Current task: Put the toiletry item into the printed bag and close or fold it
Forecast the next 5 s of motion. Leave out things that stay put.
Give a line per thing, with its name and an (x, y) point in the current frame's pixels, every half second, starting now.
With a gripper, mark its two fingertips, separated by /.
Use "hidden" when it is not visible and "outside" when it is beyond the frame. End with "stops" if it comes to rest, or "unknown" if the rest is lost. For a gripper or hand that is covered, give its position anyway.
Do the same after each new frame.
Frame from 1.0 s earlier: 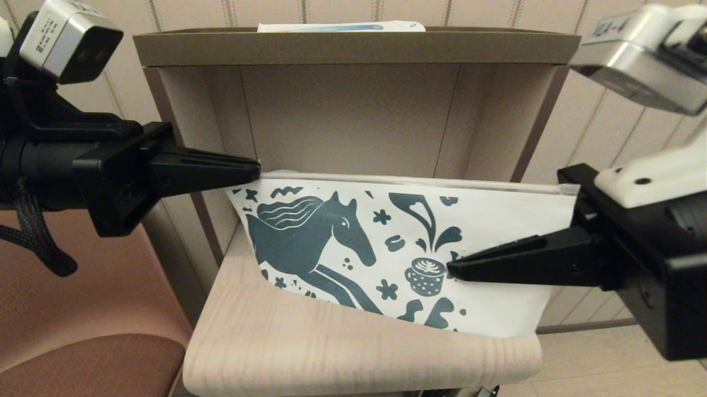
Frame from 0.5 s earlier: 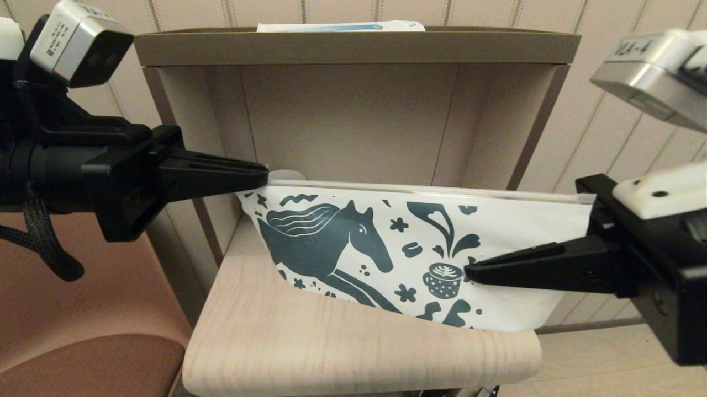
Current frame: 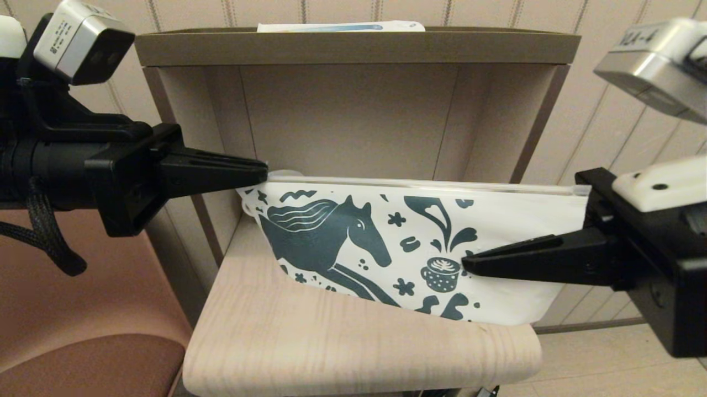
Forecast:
white zip bag with horse print: (414, 247) (407, 253) (396, 255) (372, 242) (363, 254) (366, 257) (373, 247) (378, 245) stops
robot's left gripper: (264, 169)/(264, 171) (265, 161)/(262, 185) (264, 155)/(257, 191) (262, 152)/(255, 193) (265, 154)/(258, 198) (266, 155)/(259, 200) (268, 159)/(262, 204) (270, 160)/(263, 206) (272, 162)/(265, 208) (271, 167)/(267, 200) (265, 181)/(265, 182)
robot's right gripper: (471, 272)/(470, 269) (465, 273)/(465, 270) (425, 272)/(426, 270) (399, 255)/(399, 253) (393, 263)/(393, 261) (396, 269)/(397, 268) (404, 255)/(405, 254) (412, 256)/(413, 255) (407, 260)/(419, 240) (427, 256)/(444, 221) (469, 246)/(486, 198)

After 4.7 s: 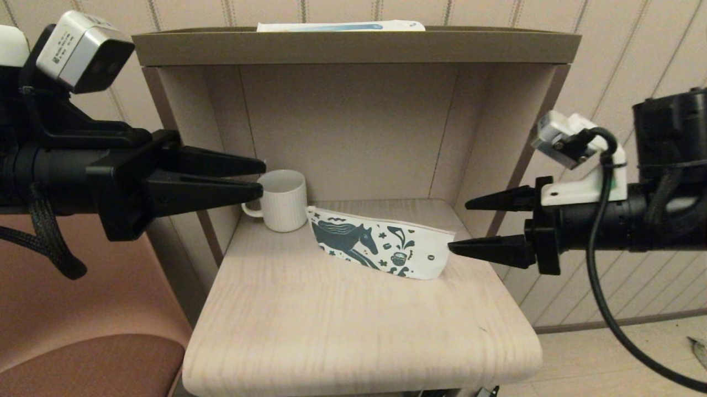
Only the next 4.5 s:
robot's left gripper: (270, 170)/(267, 192) (242, 190)/(242, 191) (152, 226)/(152, 227) outside outside outside outside outside outside outside
robot's right gripper: (449, 250)/(467, 208) (503, 257)/(519, 202) (597, 259)/(614, 211) (681, 255)/(694, 244) outside outside outside outside outside outside

